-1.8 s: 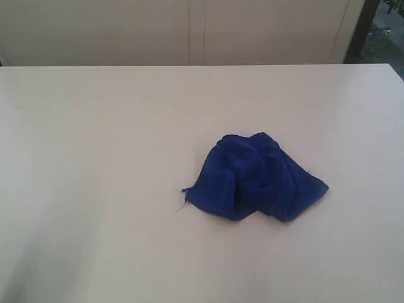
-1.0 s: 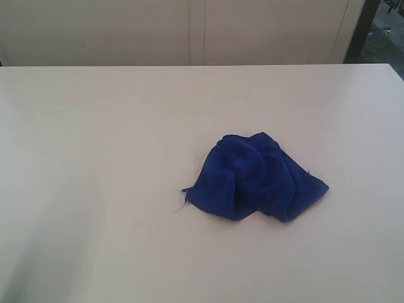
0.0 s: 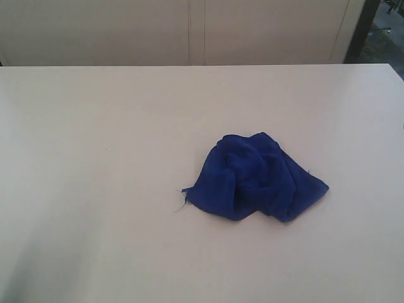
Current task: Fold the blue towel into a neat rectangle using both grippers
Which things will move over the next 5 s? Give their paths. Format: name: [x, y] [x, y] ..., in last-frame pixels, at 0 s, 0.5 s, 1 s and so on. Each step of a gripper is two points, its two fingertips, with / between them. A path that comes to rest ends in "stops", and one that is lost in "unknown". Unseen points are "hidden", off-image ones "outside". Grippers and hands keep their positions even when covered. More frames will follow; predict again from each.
robot's right gripper: outside [331, 138]/[331, 138] [281, 140]/[290, 141] [264, 143]/[279, 145] [261, 140]/[277, 141] [264, 133]/[279, 133] [263, 145]/[278, 146] [260, 141]/[276, 143] [267, 143]/[268, 143] [274, 133]/[274, 133] [304, 123]/[305, 123]

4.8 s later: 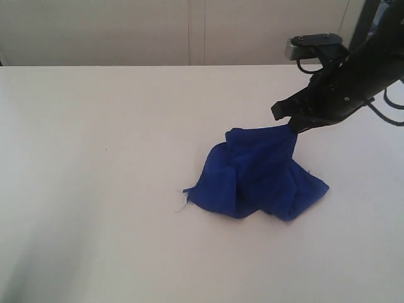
blue towel: [257, 175] [264, 178] [272, 181] [280, 184] [278, 186] [273, 187] stops
robot's right gripper: [293, 128]/[293, 128] [313, 126]/[313, 126] [305, 161]/[306, 161] [298, 180]/[299, 180] [282, 205]/[282, 205] [256, 207]/[256, 207] [278, 176]/[279, 176] [280, 165]/[280, 165] [278, 163]/[279, 163] [277, 162]/[277, 162] [275, 155]/[275, 155]

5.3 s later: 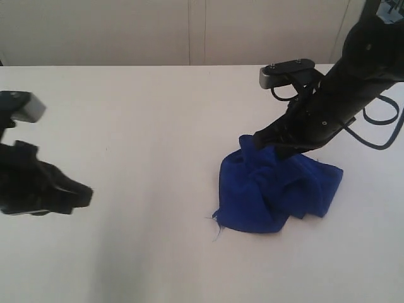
blue towel: [274, 186] [274, 186] [274, 186] [274, 186] [274, 185] [267, 183] [231, 175] [200, 173] [194, 190] [202, 180] [204, 204]
robot's left gripper: [85, 196]/[87, 196] [213, 204]/[216, 204] [205, 208]/[234, 215] [206, 213]/[236, 221] [218, 216]/[231, 220] [220, 224]/[223, 225] [143, 178]/[145, 179] [32, 145]/[34, 147] outside outside outside
robot's right gripper: [278, 155]/[278, 155] [281, 154]/[282, 154] [281, 154]/[282, 154] [281, 153]/[281, 153] [281, 153]/[281, 153] [282, 150]/[282, 150] [312, 121]/[312, 120] [346, 117]/[347, 116] [397, 83]/[397, 82] outside outside

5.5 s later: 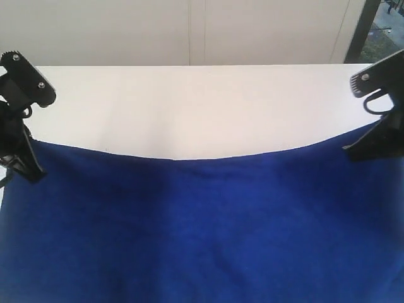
blue towel: [205, 229] [203, 224] [202, 218] [202, 213] stops
robot's left gripper: [24, 135]/[26, 137] [35, 134]/[37, 136] [40, 136]/[42, 137] [41, 140]/[43, 141] [45, 132]/[56, 137] [39, 130]/[60, 140] [23, 122]/[46, 132] outside outside outside outside
robot's right gripper: [390, 123]/[391, 122] [371, 125]/[372, 125] [372, 127]/[372, 127] [365, 128]/[366, 128] [368, 126]/[369, 126] [361, 130]/[383, 122] [370, 126]/[379, 124] [369, 121]/[369, 121] [361, 137]/[361, 137] [338, 157]/[338, 157] [333, 150]/[333, 150]

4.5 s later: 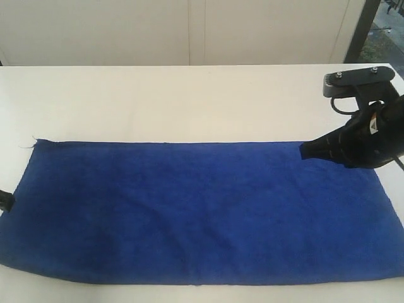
robot's left gripper: outside outside [8, 224]/[10, 224] outside outside [21, 233]/[24, 233] outside outside outside/[0, 241] outside [15, 237]/[26, 237]
robot's right gripper: [338, 157]/[338, 157] [333, 150]/[333, 150] [332, 150]/[332, 149] [331, 150]/[331, 150] [330, 150]/[331, 150] [329, 148]/[329, 148] stops

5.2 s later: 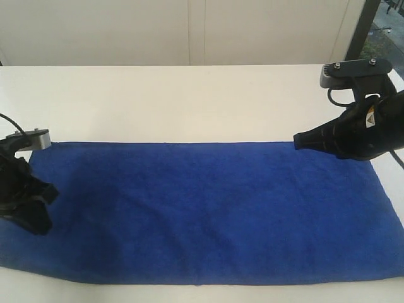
blue towel: [202, 213] [202, 213] [202, 213] [202, 213] [204, 213] [208, 213] [213, 213] stops
robot's left gripper: [36, 231]/[45, 231] outside outside outside [26, 231]/[28, 230] [58, 210]/[60, 210] [74, 197]/[76, 197] [74, 196]/[95, 191] [74, 183]/[94, 181] [67, 205]/[88, 205] [46, 183]/[61, 189]

